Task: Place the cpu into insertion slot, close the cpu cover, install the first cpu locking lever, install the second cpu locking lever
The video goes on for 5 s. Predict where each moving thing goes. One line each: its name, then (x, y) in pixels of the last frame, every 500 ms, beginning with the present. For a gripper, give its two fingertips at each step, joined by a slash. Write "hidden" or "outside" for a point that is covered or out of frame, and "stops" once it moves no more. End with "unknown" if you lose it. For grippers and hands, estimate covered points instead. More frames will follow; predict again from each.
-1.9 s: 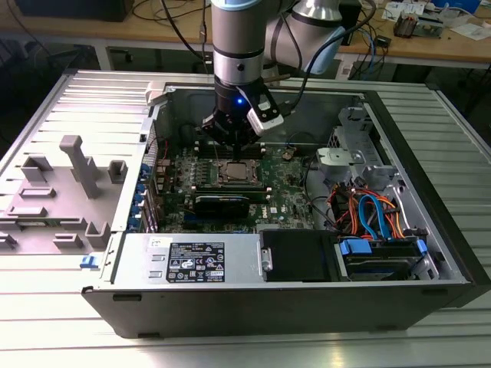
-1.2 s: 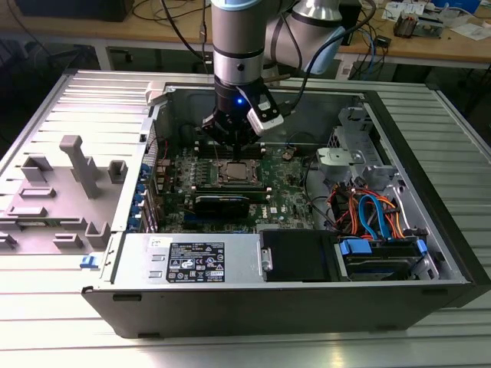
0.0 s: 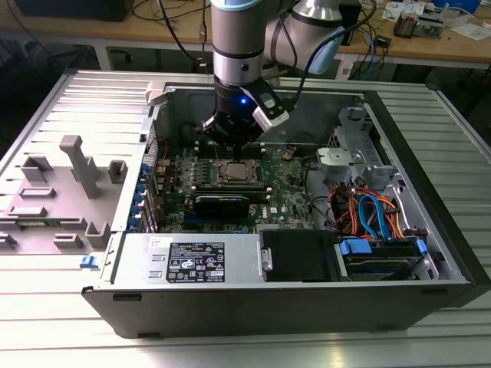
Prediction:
gripper: (236, 157)/(236, 157) (232, 157)/(232, 157) (227, 157)/(227, 157) (227, 157)/(227, 157) (227, 157)/(227, 157) (227, 157)/(227, 157) (227, 155)/(227, 155) (226, 155)/(226, 155) (220, 155)/(220, 155) (214, 155)/(213, 155) (207, 154)/(207, 154)

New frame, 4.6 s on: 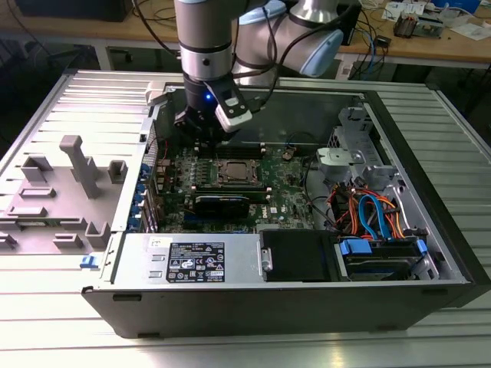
metal cpu locking lever: (216, 149) (216, 149) (216, 149) (216, 149) (216, 149) (216, 149) (216, 149) (216, 149) (216, 149) (220, 150) (227, 152)
gripper: (212, 154)/(212, 155) (207, 154)/(206, 154) (207, 151)/(207, 151) (207, 148)/(207, 148) (208, 147)/(208, 147) (212, 147)/(211, 147) (207, 147)/(207, 147) (206, 145)/(205, 145) (209, 145)/(209, 145) (214, 145)/(214, 145) (219, 145)/(219, 145)

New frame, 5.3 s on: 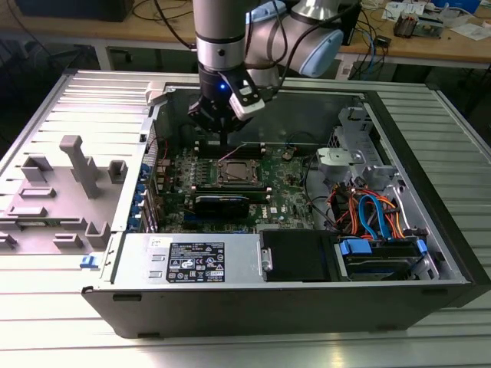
gripper: (224, 145)/(223, 145) (231, 145)/(231, 145) stops

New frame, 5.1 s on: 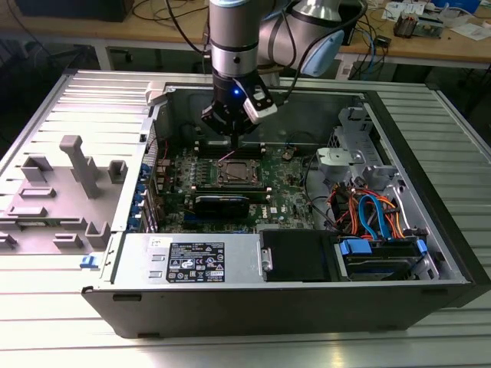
gripper: (234, 147)/(234, 147) (235, 148)/(235, 148) (238, 148)/(238, 148) (240, 149)/(240, 149) (242, 151)/(242, 151) (242, 152)/(242, 152) (242, 152)/(242, 152) stops

